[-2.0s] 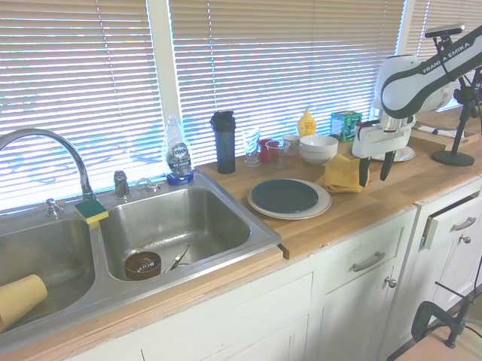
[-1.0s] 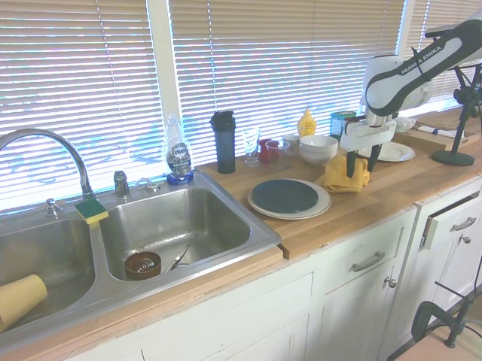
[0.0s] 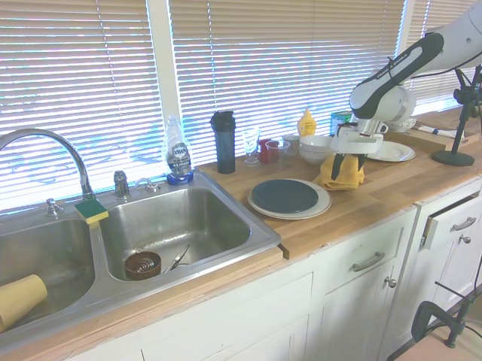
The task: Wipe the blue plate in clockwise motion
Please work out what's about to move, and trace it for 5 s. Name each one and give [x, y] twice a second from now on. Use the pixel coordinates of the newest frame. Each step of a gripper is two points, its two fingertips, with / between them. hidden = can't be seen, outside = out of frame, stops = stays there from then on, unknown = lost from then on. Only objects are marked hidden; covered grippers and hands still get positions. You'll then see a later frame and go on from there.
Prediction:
yellow cloth: [340, 172] [340, 172] [340, 172] [339, 171] [336, 162] [334, 154] [313, 162] [303, 177] [304, 187] [297, 192] [281, 183]
white robot gripper with black fingers: [334, 180]/[358, 172] [333, 183]/[358, 175] [336, 183]/[355, 175] [338, 180]/[351, 173] [335, 168]/[347, 160] [332, 156]/[342, 147] [313, 164]/[321, 153] [305, 182]/[311, 171] [306, 199]/[311, 188] [297, 205]/[302, 193] [281, 195]/[287, 185]

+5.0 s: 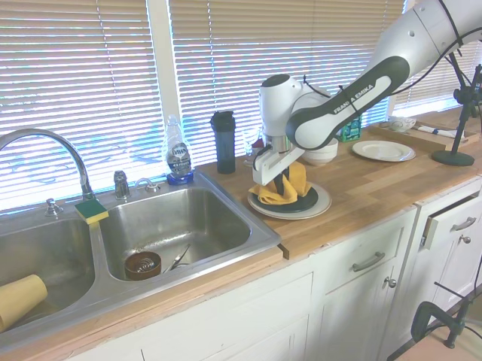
yellow cloth: [281, 183] [286, 176] [297, 182] [298, 188] [289, 189] [281, 182] [286, 177] [291, 181] [296, 185] [300, 180] [320, 153]
white robot gripper with black fingers: [281, 195]/[287, 185] [291, 187]/[297, 177] [301, 194]/[306, 184] [300, 200]/[305, 189] [291, 201]/[296, 190] [283, 192]/[289, 182] [292, 186]/[298, 177] [296, 190]/[302, 180] [300, 194]/[306, 184] [304, 185]/[311, 174] [322, 154]/[331, 144]

